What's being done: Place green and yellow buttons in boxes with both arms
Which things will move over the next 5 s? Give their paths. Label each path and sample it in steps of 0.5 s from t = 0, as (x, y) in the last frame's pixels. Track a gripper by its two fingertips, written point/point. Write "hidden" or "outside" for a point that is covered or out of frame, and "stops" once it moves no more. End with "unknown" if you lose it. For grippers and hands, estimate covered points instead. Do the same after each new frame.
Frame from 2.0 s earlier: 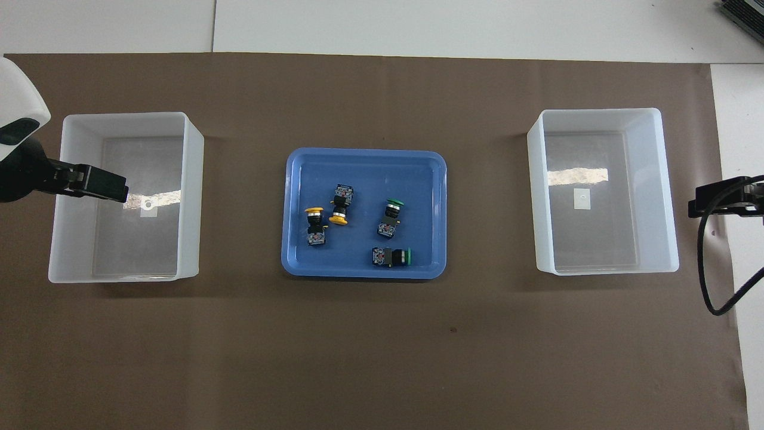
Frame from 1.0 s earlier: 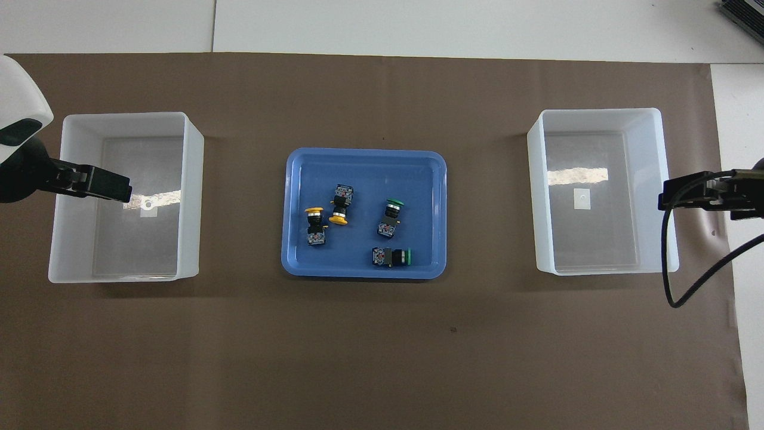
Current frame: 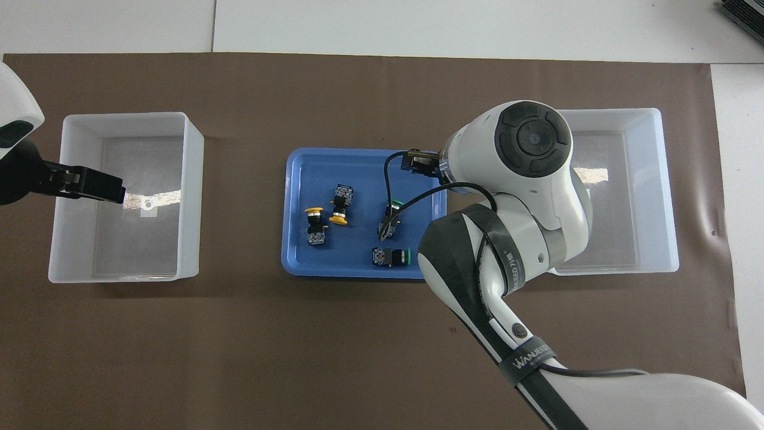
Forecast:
yellow push button: (315, 226) (315, 226) (315, 226) (315, 226) (315, 226) (315, 226) hidden (303, 208) (236, 174) (146, 162) (88, 168)
green push button: (390, 219) (390, 219) hidden hidden hidden (454, 172) (575, 162) (598, 175) (584, 187) stops
robot's left gripper: (116, 193)/(50, 186) (132, 180)/(67, 172) (189, 178)/(131, 172) (263, 186)/(212, 184) (291, 203)/(246, 199) (331, 226)/(289, 218) (329, 229)/(307, 224) (310, 209)/(290, 207) (248, 172)/(226, 173) (158, 161)/(136, 162) (99, 171)/(77, 168)
robot's right gripper: (464, 178)/(416, 168) (414, 193)/(369, 185) (399, 208)/(357, 203) (406, 219)/(368, 215) (397, 219)/(378, 217) (462, 176)/(440, 171) (611, 159)/(587, 158) (608, 179)/(588, 178) (609, 185)/(583, 182) (623, 167)/(577, 159) (674, 172)/(617, 161)

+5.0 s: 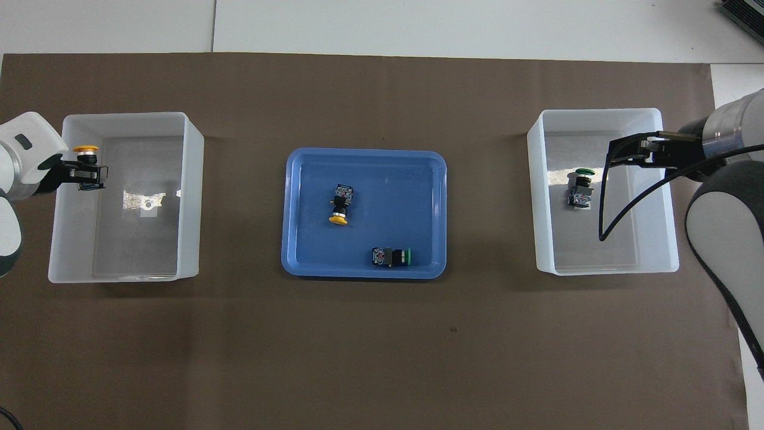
yellow push button: (87, 167) (98, 177) (113, 184) (116, 185) (116, 185) hidden (116, 185) stops
yellow push button: (341, 204) (341, 204) (341, 204) (341, 204) (341, 204) (341, 204) (341, 204) (342, 204) (344, 205) (322, 196) (278, 178)
robot's left gripper: (99, 170)/(77, 168) (107, 181)/(87, 177) (121, 183)/(87, 176) (128, 176)/(79, 165) (198, 180)/(147, 172) (292, 188)/(244, 180) (344, 195)/(302, 187) (356, 196)/(317, 190) (353, 198)/(330, 195) (349, 194)/(331, 193) (289, 165)/(269, 164)
robot's right gripper: (668, 171)/(612, 160) (722, 195)/(657, 185) (739, 204)/(671, 201) (737, 207)/(670, 203) (740, 210)/(673, 205) (740, 211)/(673, 207) (706, 204)/(641, 195) (593, 209)/(539, 191) (543, 214)/(494, 193) (509, 223)/(467, 196) (455, 245)/(422, 211)

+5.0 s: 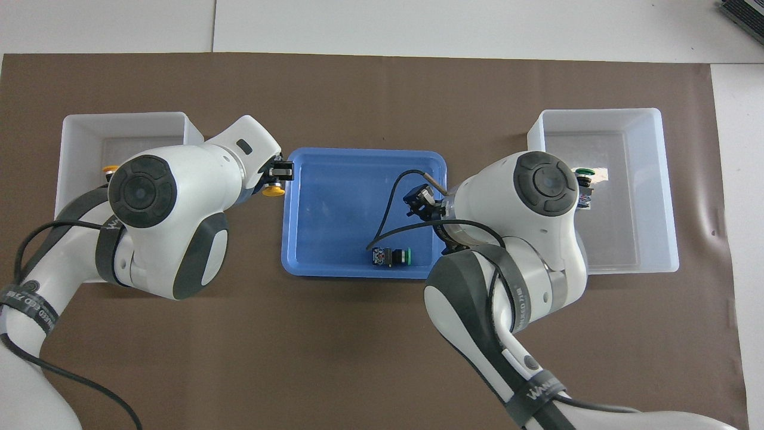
yellow push button: (275, 177) (181, 163) (133, 166) (135, 168) (143, 170) stops
green push button: (392, 257) (392, 257) hidden hidden hidden (392, 257) (392, 257) (391, 252) (440, 228) (540, 190) (599, 185)
robot's left gripper: (284, 164)/(263, 163) (189, 153)/(167, 150) (142, 157)/(121, 153) (143, 160)/(123, 157) (156, 162)/(118, 157) (158, 165)/(110, 156) (162, 195)/(107, 182) (123, 179)/(58, 163) (125, 196)/(61, 182) (116, 200)/(51, 187) (110, 205)/(44, 195)
robot's right gripper: (448, 247)/(415, 212) (402, 267)/(368, 240) (397, 269)/(369, 252) (398, 266)/(371, 250) (393, 258)/(375, 248) (400, 257)/(370, 236) (401, 256)/(369, 230) (393, 253)/(378, 240) (430, 232)/(412, 221) (551, 192)/(528, 185) (616, 185)/(595, 183)

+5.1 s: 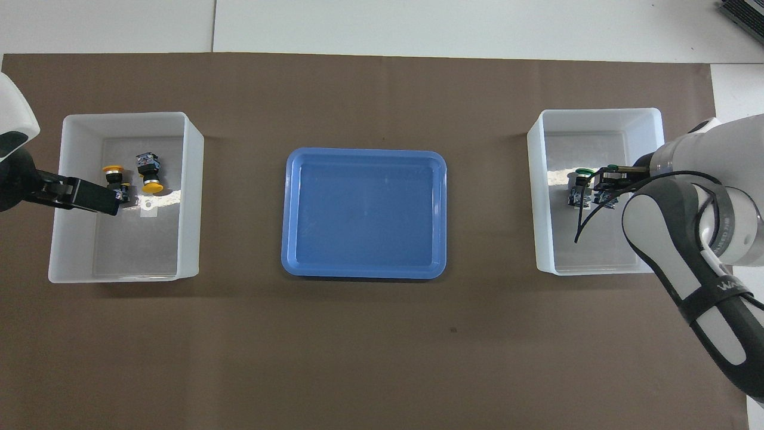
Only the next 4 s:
green push button: (608, 188) (604, 208) stops
robot's right gripper: (617, 186)/(597, 184) (615, 197)/(585, 194) (640, 172)/(591, 165) (719, 178)/(656, 168) outside/(717, 207) outside/(710, 217) outside/(706, 221) outside/(701, 224) outside/(705, 209)

